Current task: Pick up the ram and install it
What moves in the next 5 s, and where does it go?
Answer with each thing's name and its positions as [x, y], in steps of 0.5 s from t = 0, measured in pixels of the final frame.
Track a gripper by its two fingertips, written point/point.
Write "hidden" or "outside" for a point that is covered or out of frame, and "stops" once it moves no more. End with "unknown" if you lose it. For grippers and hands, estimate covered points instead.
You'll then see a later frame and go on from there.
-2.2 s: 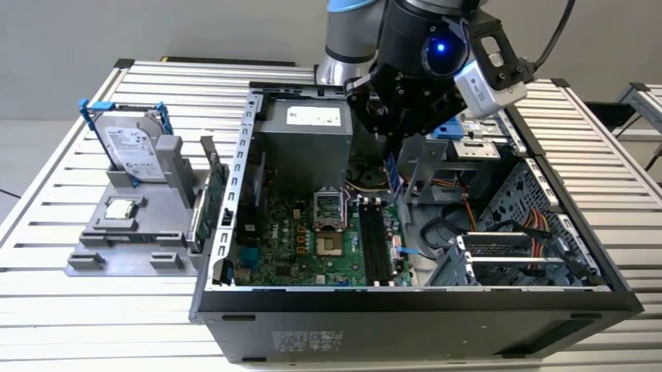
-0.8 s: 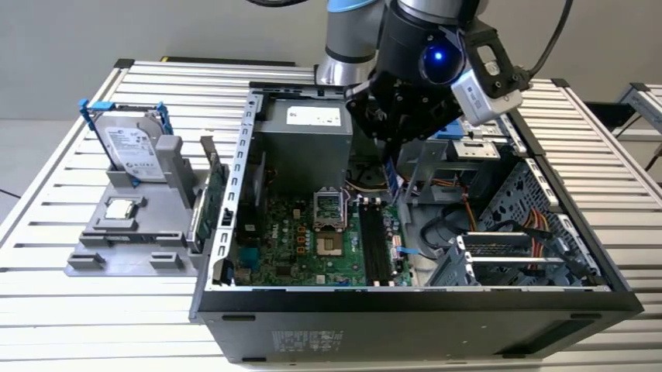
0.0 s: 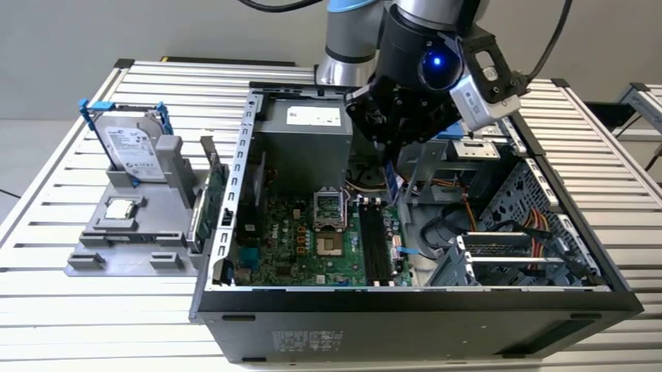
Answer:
blue RAM stick: [388, 165] [389, 167] [390, 169] [390, 171] [389, 173] [389, 175] [389, 176] [388, 178] stops
gripper: [387, 162]/[387, 162] [387, 163]/[387, 163] [388, 165]/[388, 165] [388, 167]/[388, 167] [388, 168]/[388, 168] [387, 170]/[387, 170] [387, 172]/[387, 172] [386, 173]/[386, 173] stops

